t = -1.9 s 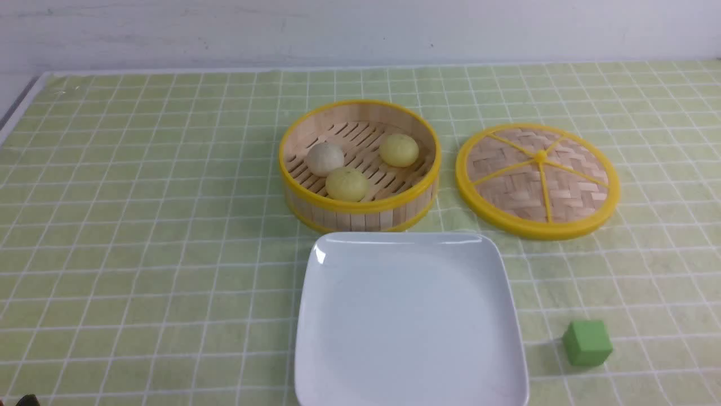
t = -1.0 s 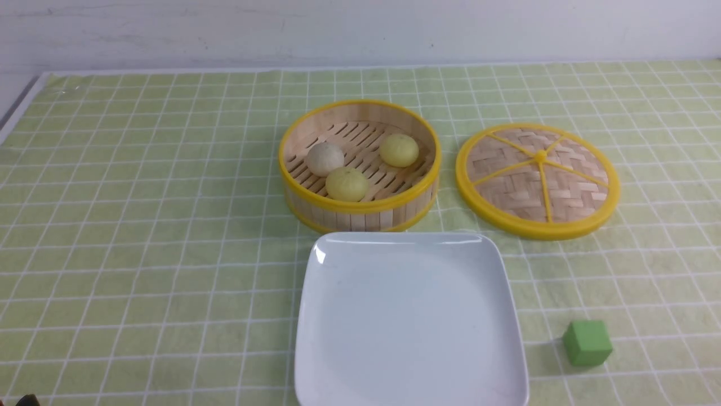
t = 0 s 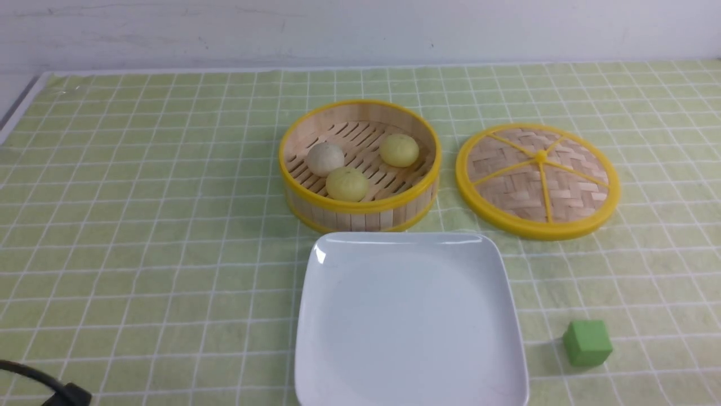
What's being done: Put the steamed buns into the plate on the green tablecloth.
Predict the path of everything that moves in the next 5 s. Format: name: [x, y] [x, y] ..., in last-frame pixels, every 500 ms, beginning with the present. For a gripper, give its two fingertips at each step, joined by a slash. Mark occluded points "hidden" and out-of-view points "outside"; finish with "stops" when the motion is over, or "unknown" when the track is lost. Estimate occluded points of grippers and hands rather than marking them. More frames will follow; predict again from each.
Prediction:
yellow steamed bun: [399, 150] [399, 150] [399, 150] [399, 150] [399, 151] [399, 151] [423, 192] [448, 234] [439, 276] stops
robot's left gripper: outside/[71, 396] [57, 373]/[52, 354] [68, 392]/[68, 391] [117, 369]/[117, 369] [97, 372]/[123, 363] [92, 371]/[126, 360] [87, 370]/[122, 359] [78, 352]/[113, 341] [79, 357]/[113, 347] [89, 368]/[107, 362] [195, 304]/[197, 304]
robot's right gripper: outside outside outside [523, 288]/[534, 287] [408, 147]/[432, 140] [393, 153]/[411, 147] [425, 106]/[427, 106] [478, 198]/[480, 197] [427, 278]/[446, 269] [505, 185]/[521, 180] [662, 344]/[662, 344]

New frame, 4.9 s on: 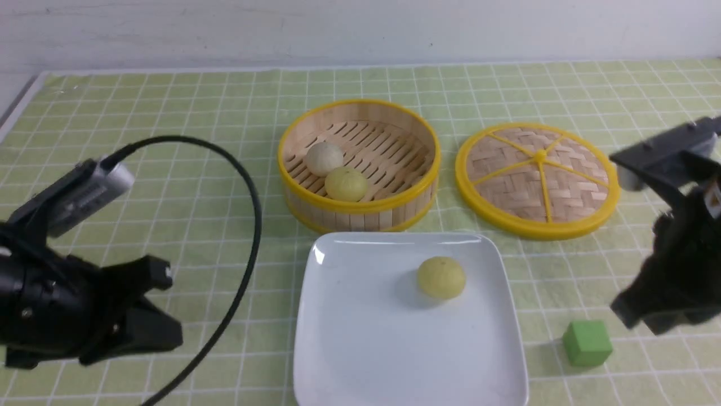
yellow steamed bun: [347, 185] [347, 185] [344, 180] [340, 174] [360, 233] [379, 294] [374, 299] stops
white steamed bun: [324, 159] [324, 159] hidden hidden hidden hidden [324, 159] [324, 159] [323, 147] [354, 145] [433, 351]
robot's left gripper: [168, 341]/[168, 341] [291, 196]/[312, 189] [326, 158]/[360, 156] [342, 175]/[346, 175] [333, 164]/[335, 164] [365, 267]/[397, 272] [320, 124]/[322, 124] [308, 142]/[336, 138] [315, 109]/[317, 109] [358, 193]/[360, 194] [438, 330]/[460, 337]
robot's right gripper: [646, 314]/[646, 314] [646, 368]/[647, 368] [634, 367]/[634, 366] [629, 370]/[631, 369] [628, 371]/[630, 370] [626, 371]/[630, 369] [626, 371]/[631, 369] [607, 365]/[614, 362] [603, 365]/[611, 362] [656, 332]/[666, 328] outside

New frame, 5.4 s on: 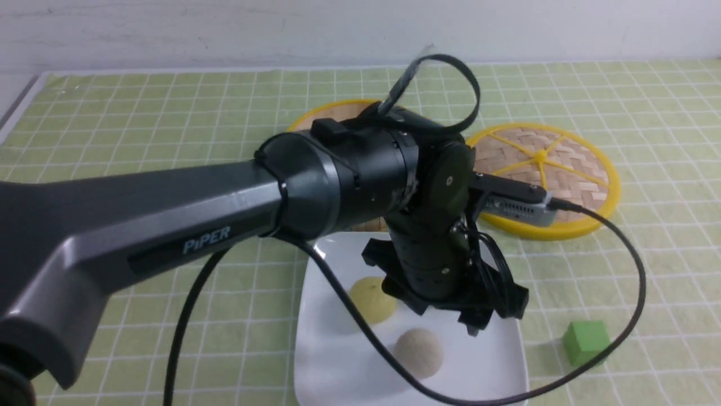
robot's left gripper: [429, 307]/[476, 325] [439, 310]/[441, 311] [436, 307]/[437, 307] [427, 302]/[427, 302] [360, 218]/[361, 218] [185, 290]/[185, 290] [173, 330]/[175, 331] [84, 328]/[88, 328] outside/[37, 405] outside outside

